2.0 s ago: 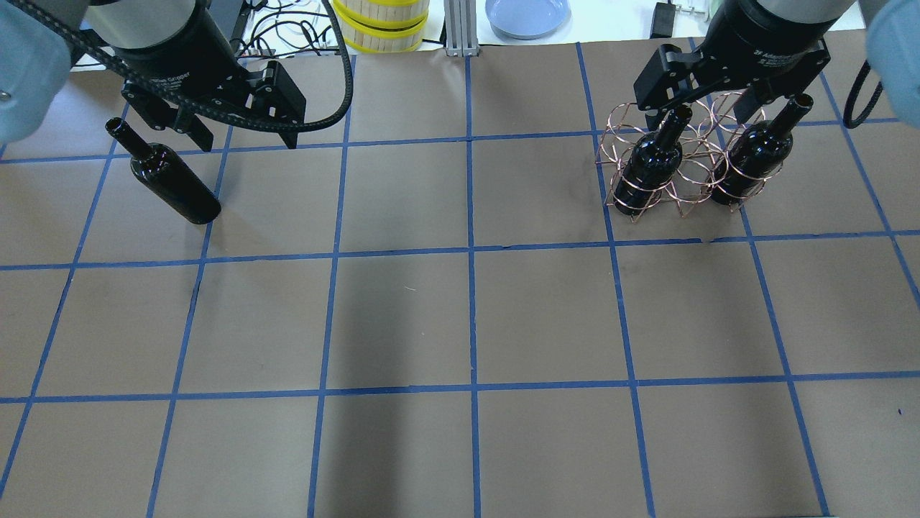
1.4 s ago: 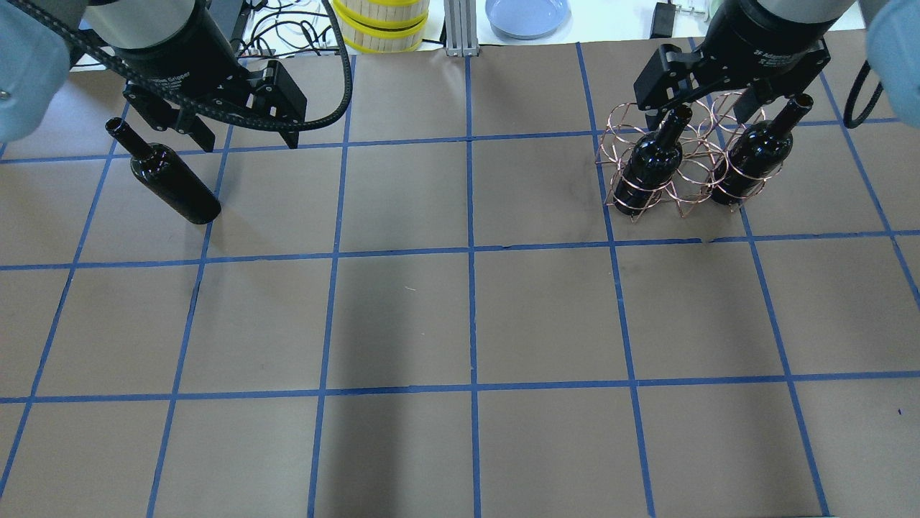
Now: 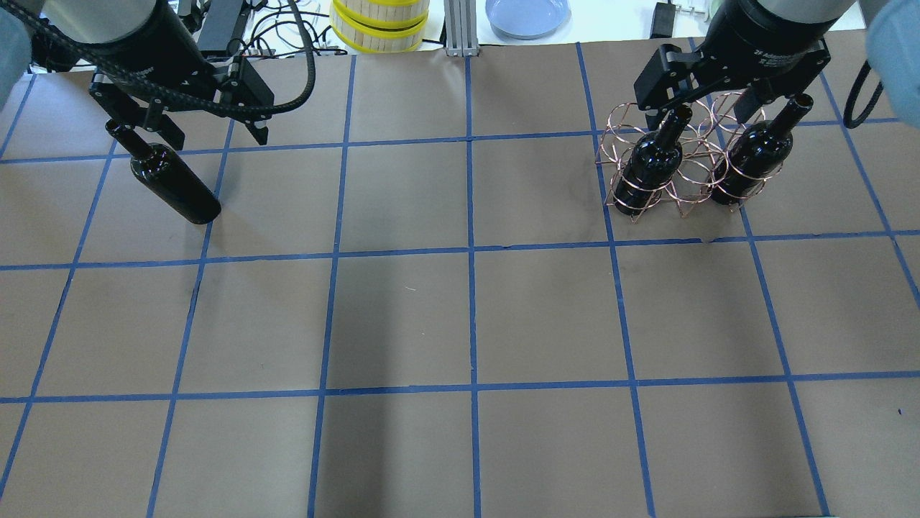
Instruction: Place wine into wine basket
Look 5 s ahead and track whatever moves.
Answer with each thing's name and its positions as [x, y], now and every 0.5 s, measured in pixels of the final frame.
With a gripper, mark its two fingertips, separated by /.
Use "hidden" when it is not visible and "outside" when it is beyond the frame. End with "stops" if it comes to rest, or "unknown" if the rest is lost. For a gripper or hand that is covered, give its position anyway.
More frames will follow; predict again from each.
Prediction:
dark wine bottle: [170, 177] [170, 177] [170, 177] [170, 177] [170, 177] [170, 177] [170, 177] [171, 176] [175, 173] [250, 198] [341, 230]
robot's left gripper: [181, 144]/[258, 138] [62, 128]/[136, 119] [42, 127]/[109, 117] [66, 131]/[127, 121] [87, 141]/[144, 131] [98, 145]/[151, 134] [110, 148]/[153, 136] [123, 150]/[149, 144] [127, 149]/[147, 144] [173, 144]/[194, 140] [291, 198]/[314, 196]

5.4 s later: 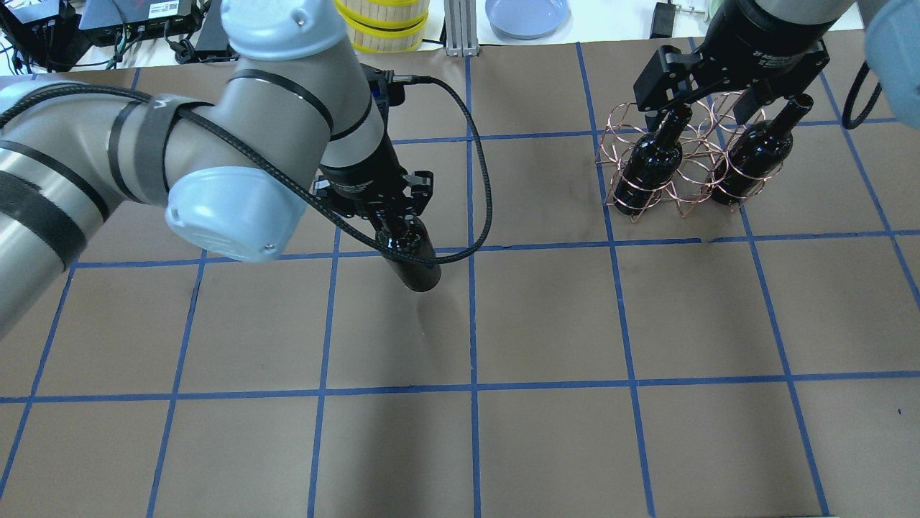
dark wine bottle: [408, 253] [438, 272] [453, 285] [453, 290] [449, 292] stops
robot's left gripper: [377, 224]/[400, 223] [411, 246]/[434, 244] [430, 260]/[453, 259] [430, 264]/[453, 262] [428, 270]/[451, 269] [415, 268]/[440, 267] [409, 262]/[446, 261] [401, 214]/[448, 207] [277, 122]/[336, 102] [157, 131]/[233, 114] [162, 160]/[239, 145]
robot's right gripper: [653, 123]/[735, 117] [653, 123]/[735, 116] [653, 123]/[735, 116] [653, 123]/[735, 116] [653, 123]/[735, 117] [653, 123]/[735, 116] [653, 123]/[735, 116] [653, 123]/[736, 117] [629, 129]/[710, 123] [517, 169]/[595, 167] [423, 196]/[495, 197]

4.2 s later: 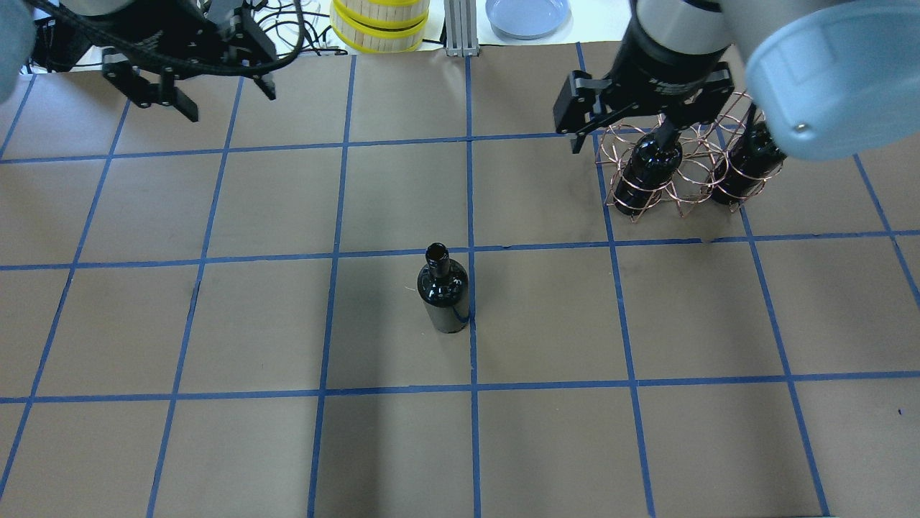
dark wine bottle: [444, 291] [444, 291] [444, 291] [444, 291] [444, 291] [444, 290] [446, 282] [508, 227] [625, 181] [732, 162] [735, 150]
robot's left gripper: [201, 116]/[270, 96] [154, 146]/[231, 130] [162, 162]/[240, 148] [159, 171]/[239, 158] [159, 193]/[239, 183] [162, 199]/[242, 189] stops
robot's right gripper: [580, 145]/[660, 141] [470, 179]/[546, 180] [402, 215]/[472, 215] [410, 258]/[476, 257] [413, 265]/[477, 264] [428, 266]/[463, 265] [433, 258]/[456, 258] [497, 192]/[523, 194] [634, 133]/[664, 134] [766, 104]/[797, 103] [797, 62]/[826, 61]

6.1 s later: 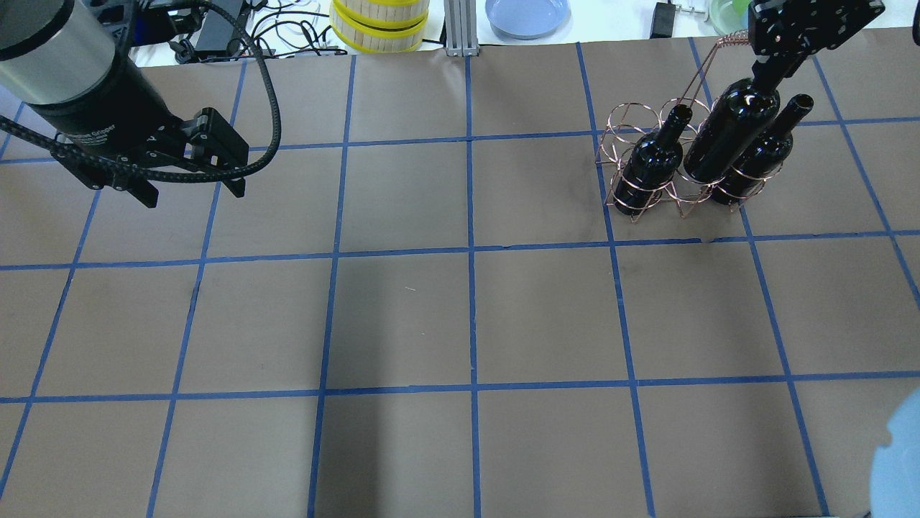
dark wine bottle: [733, 125] [725, 133] [717, 141] [708, 149] [707, 153] stops
robot's left gripper: [160, 201]/[239, 191] [159, 200]/[239, 190] [158, 199]/[239, 189] [159, 200]/[239, 190] [159, 201]/[239, 191] [159, 201]/[239, 191] [158, 201]/[239, 191] [158, 200]/[239, 190] [175, 202]/[255, 194] [180, 175]/[261, 170] [175, 126]/[255, 122]
robot's right gripper: [765, 69]/[790, 67] [758, 75]/[783, 73] [747, 81]/[770, 78] [732, 93]/[754, 91] [726, 104]/[747, 102] [717, 107]/[753, 103] [702, 84]/[765, 73] [708, 69]/[790, 58] [646, 104]/[738, 97] [597, 167]/[685, 155] [604, 150]/[690, 142]

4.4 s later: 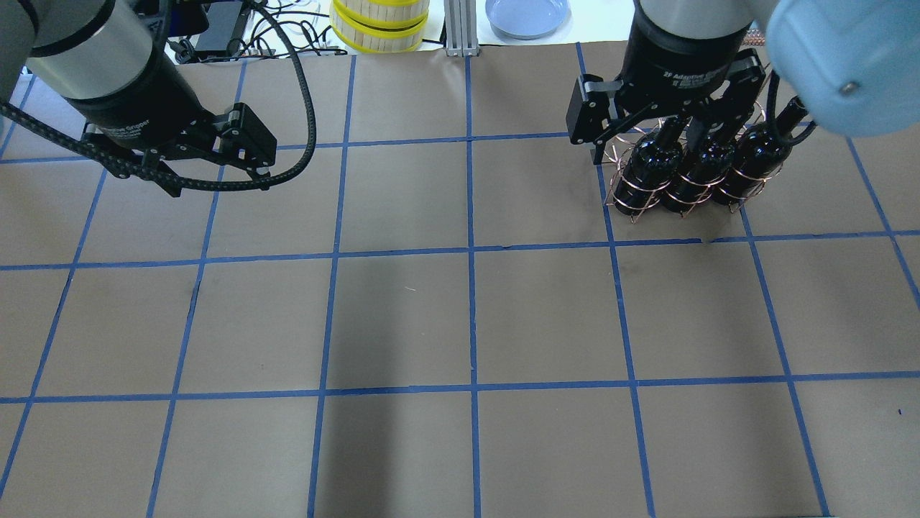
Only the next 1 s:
robot's left gripper: [183, 188]/[264, 182] [172, 133]/[252, 129] [188, 128]/[266, 122]
robot's right gripper: [600, 156]/[689, 144] [603, 164]/[689, 154] [614, 121]/[702, 116]

